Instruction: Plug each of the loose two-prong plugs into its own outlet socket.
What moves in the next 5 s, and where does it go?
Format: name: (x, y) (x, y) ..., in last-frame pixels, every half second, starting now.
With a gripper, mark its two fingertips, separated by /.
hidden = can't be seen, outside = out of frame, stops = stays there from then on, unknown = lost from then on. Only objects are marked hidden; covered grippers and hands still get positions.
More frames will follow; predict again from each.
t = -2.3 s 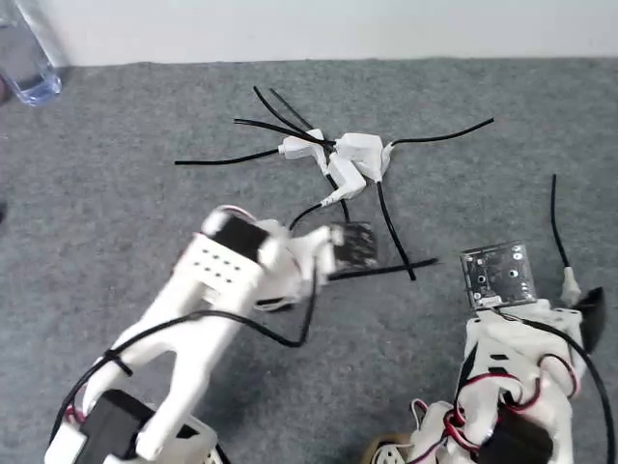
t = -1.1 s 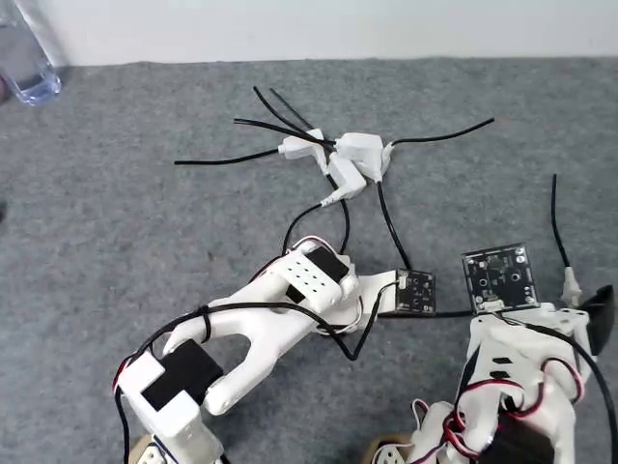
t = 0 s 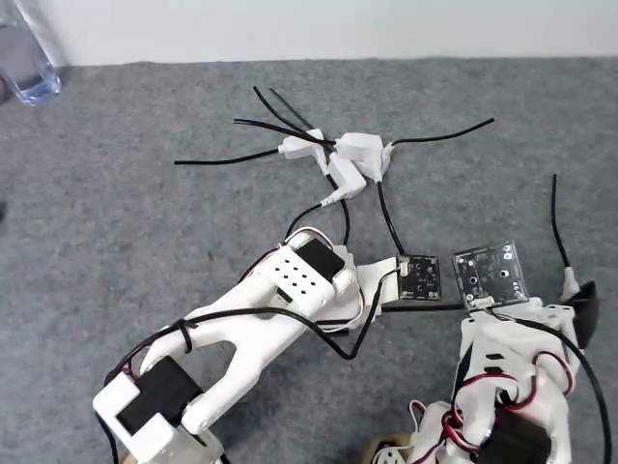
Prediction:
white two-prong plug with black cord: (570, 285) (570, 285) (570, 285) (570, 285) (570, 285) (570, 285) (570, 285) (570, 285) (558, 283) (501, 271) (477, 255)
left gripper: (338, 299)/(339, 328) (334, 306)/(336, 336) (324, 296)/(333, 342) (256, 258)/(291, 289) (187, 221)/(249, 235) (152, 235)/(215, 234) (147, 245)/(208, 241) (147, 245)/(208, 241) (160, 248)/(222, 249) (169, 250)/(231, 254) (169, 250)/(231, 254)
right gripper: (519, 290)/(594, 281) (519, 290)/(594, 281) (522, 285)/(598, 276) (539, 279)/(606, 285) (555, 272)/(614, 293) (555, 276)/(605, 296) (554, 284)/(591, 293) (557, 287)/(584, 290) (547, 287)/(570, 285) (491, 277)/(513, 268) (470, 265)/(488, 251)

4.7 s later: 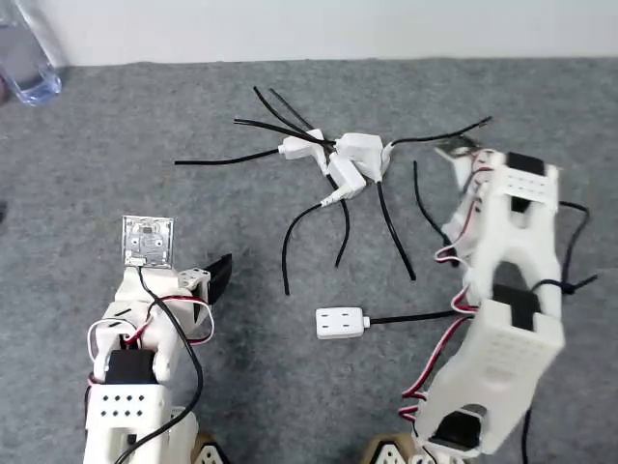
white two-prong plug with black cord: (467, 263) (484, 250) (494, 244) (492, 250) (490, 256) stops
right gripper: (459, 271)/(479, 259) (478, 262)/(495, 246) (489, 258)/(503, 239) (487, 263)/(499, 243) (486, 269)/(496, 247) (485, 275)/(496, 247) (487, 283)/(503, 241) (477, 271)/(516, 266) (476, 261)/(519, 279) (483, 253)/(519, 278) (486, 251)/(511, 268)

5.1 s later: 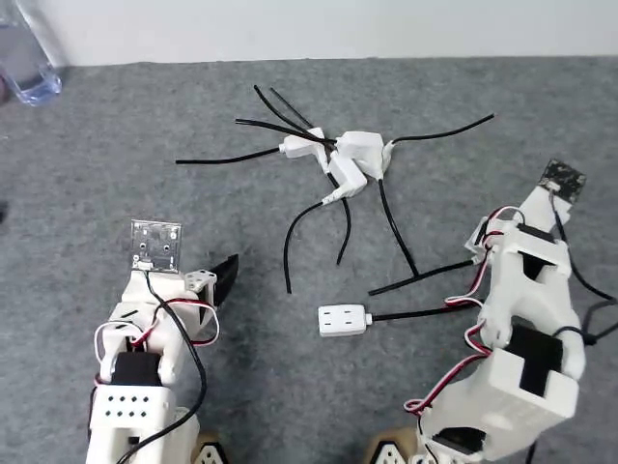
white two-prong plug with black cord: (489, 257) (489, 256) (487, 255) (485, 255) (487, 243) (497, 213) (500, 205) (478, 259) (463, 279) (455, 287) (454, 287)
right gripper: (486, 250)/(509, 266) (484, 252)/(506, 262) (482, 252)/(505, 261) (477, 252)/(501, 258) (479, 241)/(502, 243) (489, 218)/(511, 212) (495, 216)/(511, 201) (480, 272)/(482, 247) (464, 291)/(467, 265) (455, 299)/(460, 264) (450, 299)/(457, 258)

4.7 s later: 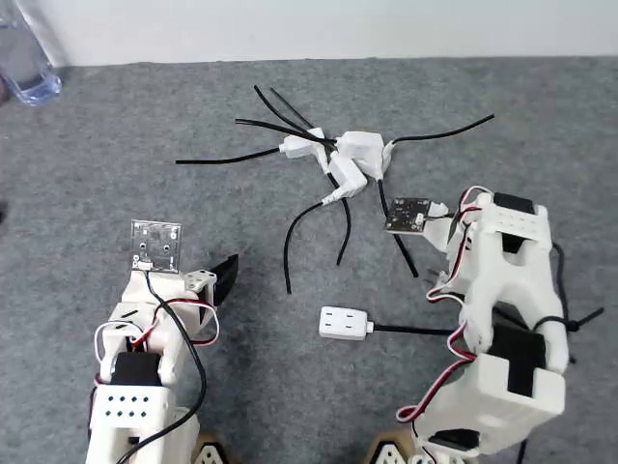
right gripper: (454, 300)/(460, 259) (448, 298)/(455, 258) (447, 302)/(458, 265) (448, 301)/(459, 269) (448, 300)/(460, 273) (448, 299)/(458, 276) (446, 298)/(458, 276) (443, 296)/(455, 275) (442, 295)/(454, 274) (441, 294)/(454, 274) (438, 287)/(451, 268)

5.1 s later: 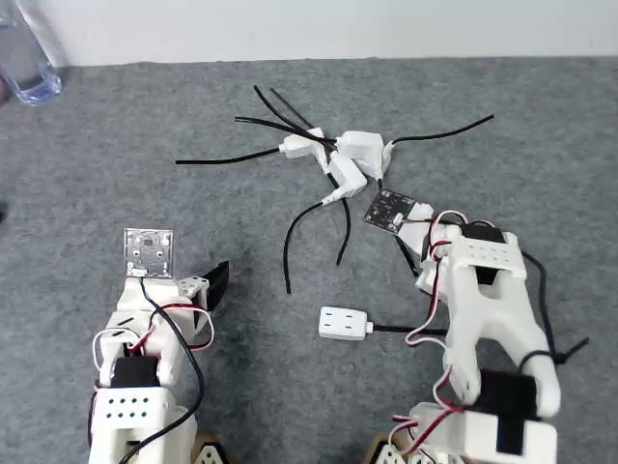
white two-prong plug with black cord: hidden hidden hidden hidden hidden (380, 256) (386, 246) hidden hidden hidden (348, 259)
left gripper: (167, 258)/(228, 261) (170, 254)/(231, 257) (174, 250)/(235, 253) (178, 237)/(238, 238) (228, 231)/(280, 256) (262, 222)/(288, 227) (285, 216)/(296, 211) (312, 241)/(323, 240) (324, 260)/(337, 261) stops
right gripper: (437, 286)/(451, 267) (436, 278)/(451, 259) (436, 271)/(452, 251) (387, 306)/(394, 281) (380, 295)/(389, 271) (372, 274)/(387, 253) (375, 254)/(393, 235) (378, 245)/(397, 226) (357, 250)/(374, 230) (334, 260)/(349, 239) (334, 267)/(348, 247)

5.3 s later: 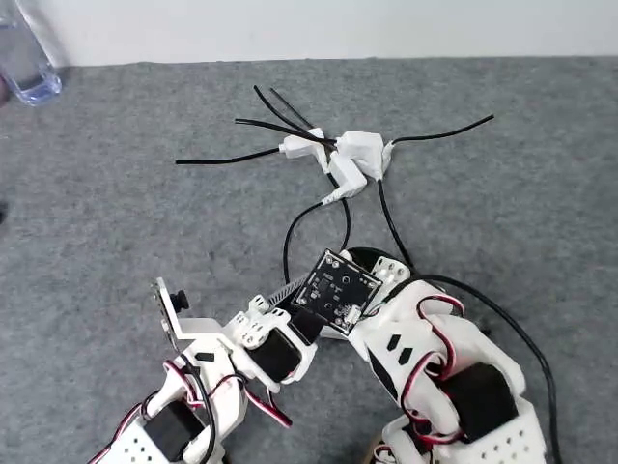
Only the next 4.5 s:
white two-prong plug with black cord: (351, 263) (351, 270) (352, 271) (353, 272) (354, 273) (355, 273) (355, 277) (353, 281) (353, 278) hidden
left gripper: (325, 263)/(339, 266) (325, 263)/(339, 266) (324, 263)/(338, 265) (322, 260)/(334, 260) (322, 260)/(334, 260) (322, 261)/(334, 261) (322, 260)/(335, 261) (320, 258)/(332, 258) (314, 254)/(326, 255) (241, 219)/(253, 216)
right gripper: (339, 271)/(353, 249) (339, 279)/(353, 259) (342, 280)/(356, 260) (344, 282)/(358, 262) (345, 284)/(359, 263) (346, 285)/(360, 265) (347, 290)/(361, 270) (345, 294)/(359, 274) (346, 291)/(360, 271) (380, 281)/(396, 262)

